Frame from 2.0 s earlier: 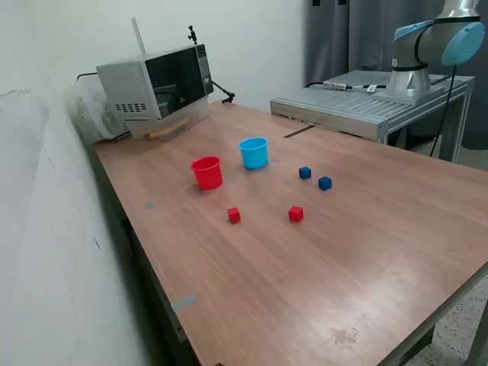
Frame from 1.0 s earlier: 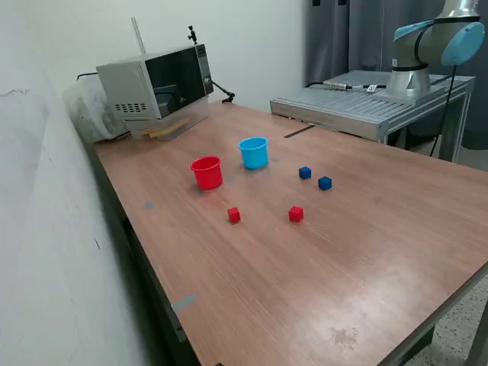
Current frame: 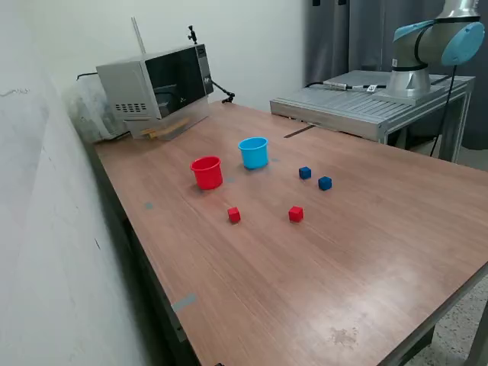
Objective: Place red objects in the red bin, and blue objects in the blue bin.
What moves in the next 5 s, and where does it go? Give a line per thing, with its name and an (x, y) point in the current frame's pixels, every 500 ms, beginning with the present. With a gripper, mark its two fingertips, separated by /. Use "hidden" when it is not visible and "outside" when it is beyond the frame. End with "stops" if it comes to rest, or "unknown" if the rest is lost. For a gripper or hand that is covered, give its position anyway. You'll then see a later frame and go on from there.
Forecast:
gripper: (316, 7)/(340, 6) (316, 6)/(340, 5) (317, 5)/(341, 4) (324, 5)/(349, 4) (329, 27)/(360, 27) (332, 72)/(368, 72) (348, 143)/(389, 146) (334, 174)/(377, 179) (293, 185)/(329, 191) (290, 201)/(324, 207) (285, 209)/(319, 215)

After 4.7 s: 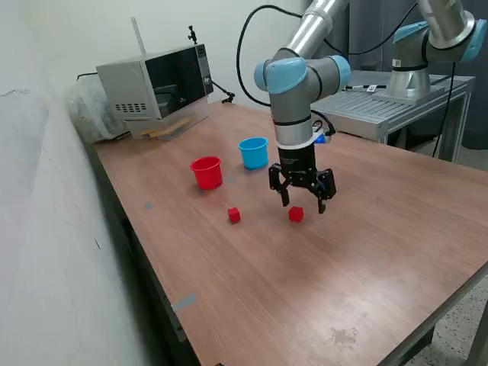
red cube: (296, 214) (296, 214) (296, 214) (289, 207) (274, 173) (260, 138) (254, 131) (249, 126) (241, 131) (232, 136) (215, 144)
gripper: (289, 205)/(323, 212) (282, 209)/(316, 215) (297, 217)/(297, 217) (292, 213)/(292, 213) (276, 174)/(276, 174) (256, 136)/(256, 136) (245, 123)/(245, 123) (253, 127)/(253, 127) (253, 131)/(253, 131) (232, 137)/(232, 137) (216, 146)/(216, 146)

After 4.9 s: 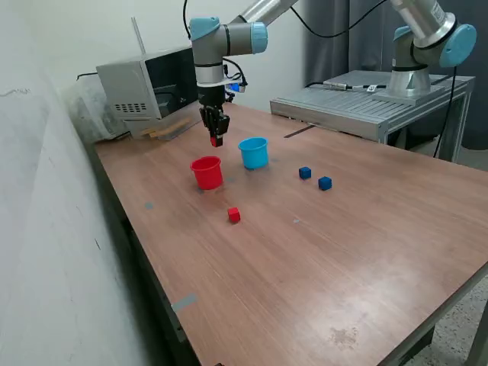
red cube: (216, 142) (210, 152) (207, 157) hidden hidden hidden hidden hidden hidden hidden hidden
gripper: (217, 143)/(217, 143) (211, 154)/(211, 154) (206, 157)/(206, 157) (197, 145)/(211, 156) (206, 138)/(223, 149) (245, 145)/(263, 155) (254, 166)/(271, 179) (245, 183)/(259, 199) (242, 195)/(254, 213) (235, 198)/(248, 215) (229, 202)/(241, 219)

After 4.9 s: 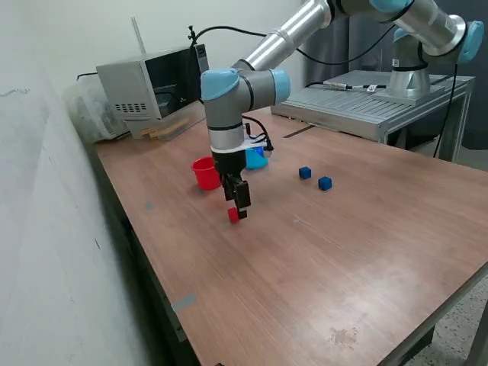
red cube: (234, 215) (234, 216) (233, 215) (225, 198) (214, 178) (206, 164) (197, 150) hidden hidden hidden hidden
gripper: (231, 201)/(242, 218) (231, 217)/(231, 217) (229, 216)/(229, 216) (222, 200)/(222, 200) (200, 164)/(200, 164) (192, 151)/(192, 151) (193, 150)/(193, 150) (195, 141)/(200, 156) (215, 132)/(227, 144) (267, 118)/(287, 126) (315, 116)/(342, 120)

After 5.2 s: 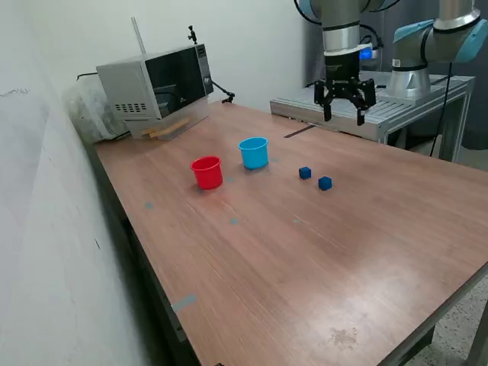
blue cube: (325, 183) (325, 183) (325, 183) (325, 183) (325, 183) (325, 183) (325, 183) (325, 183) (324, 183) (312, 173) (279, 146)
gripper: (331, 121)/(362, 125) (339, 151)/(370, 157) (318, 163)/(342, 173) (316, 167)/(337, 179) (317, 170)/(338, 182) (318, 173)/(339, 185) (317, 174)/(338, 186) (317, 175)/(339, 187) (329, 187)/(329, 187) (320, 180)/(320, 180) (278, 146)/(278, 146)

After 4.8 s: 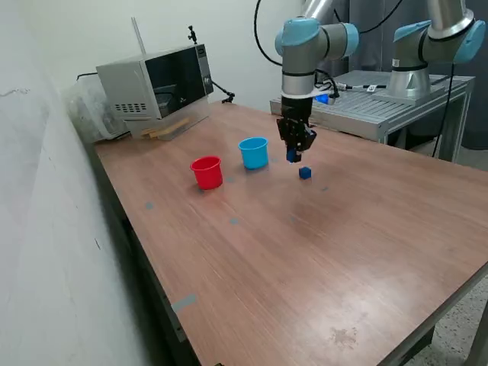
blue cube: (293, 156) (258, 130) (249, 125) (245, 134) (248, 147) hidden hidden hidden hidden hidden hidden
gripper: (295, 159)/(295, 159) (260, 133)/(260, 133) (250, 127)/(250, 127) (246, 134)/(246, 134) (240, 129)/(246, 136) (245, 128)/(256, 139) (272, 134)/(287, 143) (295, 136)/(313, 144) (307, 145)/(327, 153) (309, 158)/(328, 167) (307, 163)/(325, 172)

